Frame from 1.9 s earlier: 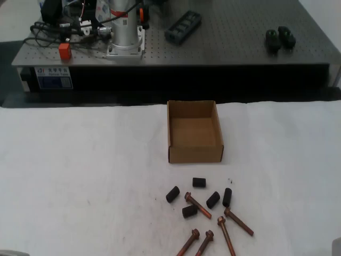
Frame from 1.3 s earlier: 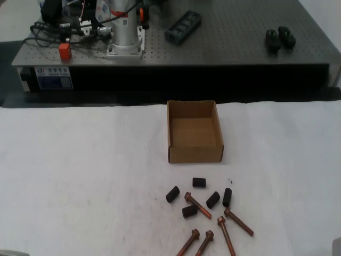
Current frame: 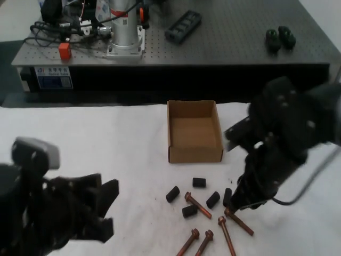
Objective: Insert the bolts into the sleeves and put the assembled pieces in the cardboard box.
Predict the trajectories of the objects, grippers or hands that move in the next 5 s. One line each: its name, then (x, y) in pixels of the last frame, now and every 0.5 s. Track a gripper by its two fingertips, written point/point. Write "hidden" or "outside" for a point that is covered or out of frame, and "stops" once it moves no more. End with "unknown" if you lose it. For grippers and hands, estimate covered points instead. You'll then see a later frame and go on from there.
copper bolt: (238, 221) (238, 222) (239, 219) (270, 179) (269, 187) (267, 195) (246, 165) (206, 100) (207, 101) (205, 108) (196, 109)
black sleeve: (190, 211) (190, 211) (190, 211) (190, 211) (192, 200) (194, 189) (184, 162) (200, 140) (200, 138) (200, 137) (194, 118)
left gripper: (116, 187)/(98, 179) (137, 196)/(121, 188) (151, 190)/(141, 173) (190, 212)/(185, 196) (193, 202)/(188, 190) (196, 192)/(191, 183) (190, 163)/(183, 157) (205, 152)/(198, 143) (205, 150)/(197, 141) (205, 149)/(198, 140) (200, 127)/(191, 120)
right gripper: (231, 210)/(240, 198) (230, 228)/(241, 218) (233, 219)/(240, 214) (265, 175)/(271, 169) (263, 182)/(269, 176) (261, 190)/(267, 183) (241, 158)/(247, 153) (204, 90)/(210, 85) (205, 91)/(211, 85) (203, 99)/(209, 93) (223, 105)/(227, 97)

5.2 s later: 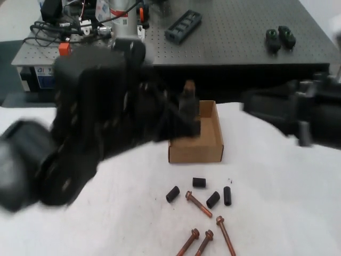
copper bolt: (188, 105) (208, 115) (210, 130) (212, 134) (212, 134) (212, 134) (212, 134) (212, 134) hidden hidden (212, 134)
copper bolt: (188, 243) (188, 243) (188, 243) (188, 243) (188, 243) (188, 243) (188, 243) (187, 243) (202, 201) (220, 148) (218, 134)
black sleeve: (189, 100) (208, 112) (210, 127) (212, 132) (212, 132) (212, 132) (212, 132) (212, 132) hidden hidden hidden
black sleeve: (228, 196) (228, 196) (228, 196) (228, 196) (228, 196) (249, 193) (274, 197) (293, 204) (264, 192) (222, 174) (216, 178)
black sleeve: (213, 200) (213, 200) (213, 200) (213, 200) (209, 197) (206, 194) stops
left gripper: (194, 105)/(184, 100) (212, 113)/(204, 111) (213, 121)/(201, 121) (204, 94)/(184, 95) (181, 89)/(161, 92) (192, 177)/(175, 176) (200, 226)/(187, 221) (195, 242)/(186, 237) (207, 201)/(200, 196) (225, 145)/(217, 141) (223, 127)/(215, 123)
right gripper: (244, 106)/(246, 97) (306, 158)/(310, 153) (282, 182)/(300, 164) (238, 190)/(253, 176) (223, 197)/(237, 195) (247, 198)/(254, 196) (271, 203)/(279, 199) (288, 211)/(296, 207) (259, 199)/(266, 194) (219, 182)/(225, 176) (212, 187)/(218, 182)

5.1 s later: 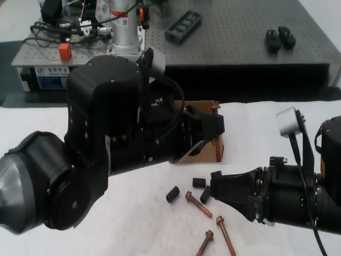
copper bolt: (217, 133) (219, 133) (236, 141) (222, 115) (203, 126) (201, 135) stops
copper bolt: (226, 236) (226, 236) (226, 236) (226, 236) (226, 236) (226, 236) (226, 236) (226, 236) (226, 236) (226, 236) (226, 228)
black sleeve: (217, 180) (220, 159) (235, 134) (222, 108) (202, 123) (200, 133) stops
black sleeve: (173, 194) (173, 194) (173, 194) hidden hidden (175, 198) (177, 200) (180, 203) (179, 202) (171, 196) (148, 172)
left gripper: (222, 125)/(213, 122) (224, 126)/(215, 122) (234, 123)/(201, 110) (199, 167)/(181, 149) (183, 200)/(169, 185) (181, 201)/(169, 193) (182, 197)/(171, 189) (186, 199)/(172, 189) (186, 212)/(174, 200) (175, 201)/(167, 196) (151, 178)/(143, 175)
right gripper: (213, 189)/(219, 184) (215, 166)/(222, 162) (230, 137)/(237, 132) (217, 111)/(225, 109) (198, 120)/(212, 119) (206, 109)/(225, 106) (226, 125)/(243, 116) (245, 166)/(259, 152) (248, 191)/(261, 178) (231, 214)/(246, 208) (220, 229)/(234, 223)

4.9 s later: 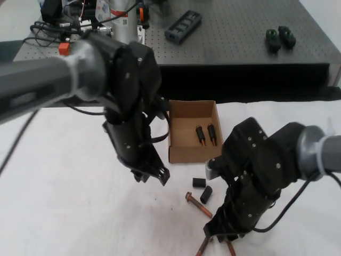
copper bolt: (226, 236) (224, 196) (222, 156) (220, 116) (218, 121) (215, 125) (204, 122) (191, 101) (191, 130) (183, 142) (180, 145)
black sleeve: (143, 172) (166, 172) (189, 171) (213, 171) (212, 166) (212, 161) (203, 131) (191, 96) (191, 126) (182, 140) (178, 143)
left gripper: (147, 178)/(138, 175) (170, 178)/(162, 174) (194, 179)/(187, 172) (218, 180)/(211, 171) (218, 173)/(210, 164) (217, 166)/(210, 158) (208, 133)/(200, 127) (196, 98)/(187, 95) (200, 121)/(187, 119) (182, 112)/(162, 111) (144, 116)/(126, 118)
right gripper: (220, 238)/(234, 231) (219, 195)/(231, 189) (217, 152)/(227, 146) (216, 109)/(223, 103) (213, 116)/(220, 110) (210, 123)/(217, 116) (230, 132)/(238, 124) (286, 151)/(290, 145) (281, 192)/(303, 175) (241, 189)/(257, 175) (206, 173)/(219, 165)

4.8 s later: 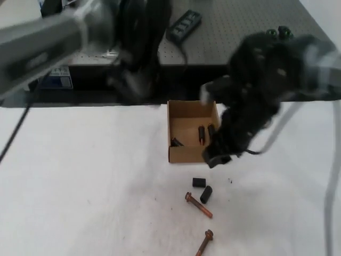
copper bolt: (204, 245) (204, 245) (204, 245) (204, 245) (205, 245) (205, 238) (203, 201) (215, 143) (222, 132) (223, 132) (225, 127)
black sleeve: (199, 182) (199, 182) (199, 184) (234, 170) (270, 156) (296, 153) (290, 190) (243, 212) (224, 189) (223, 172) (224, 152)
left gripper: (153, 97)/(133, 96) (132, 143)/(115, 150) (129, 140)/(113, 148) (159, 179)/(145, 183) (188, 218)/(177, 218) (212, 240)/(203, 238) (209, 200)/(200, 196) (220, 137)/(211, 132) (228, 124)/(218, 119) (229, 122)/(219, 118) (229, 126)/(217, 121)
right gripper: (212, 162)/(228, 156) (197, 190)/(206, 178) (198, 190)/(202, 181) (232, 178)/(238, 170) (266, 165)/(273, 158) (292, 162)/(300, 156) (285, 199)/(292, 194) (238, 226)/(245, 219) (218, 202)/(225, 196) (216, 186)/(223, 180) (216, 165)/(224, 159)

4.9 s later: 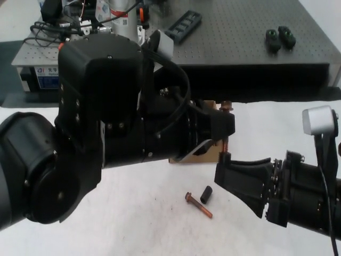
copper bolt: (225, 134) (221, 99) (217, 65) (208, 94) (199, 122) hidden hidden hidden (195, 134) hidden hidden
copper bolt: (199, 205) (199, 205) (199, 205) (199, 205) (199, 205) (199, 205) (199, 205) (209, 183) (229, 172) (265, 174) (300, 177)
black sleeve: (224, 162) (221, 111) (217, 60) (208, 90) (198, 119) hidden hidden hidden (194, 131) hidden hidden
left gripper: (232, 124)/(222, 120) (217, 134)/(196, 125) (201, 143)/(169, 130) (190, 169)/(167, 155) (179, 194)/(166, 181) (155, 208)/(146, 194) (123, 212)/(115, 198) (135, 203)/(126, 188) (152, 197)/(142, 184) (176, 195)/(167, 187) (199, 193)/(191, 191)
right gripper: (217, 175)/(224, 170) (214, 121)/(222, 116) (212, 66)/(220, 62) (201, 91)/(214, 88) (191, 116)/(207, 113) (188, 157)/(204, 152) (190, 210)/(202, 202) (202, 183)/(211, 177) (224, 168)/(231, 162) (258, 168)/(266, 163) (293, 169)/(300, 163)

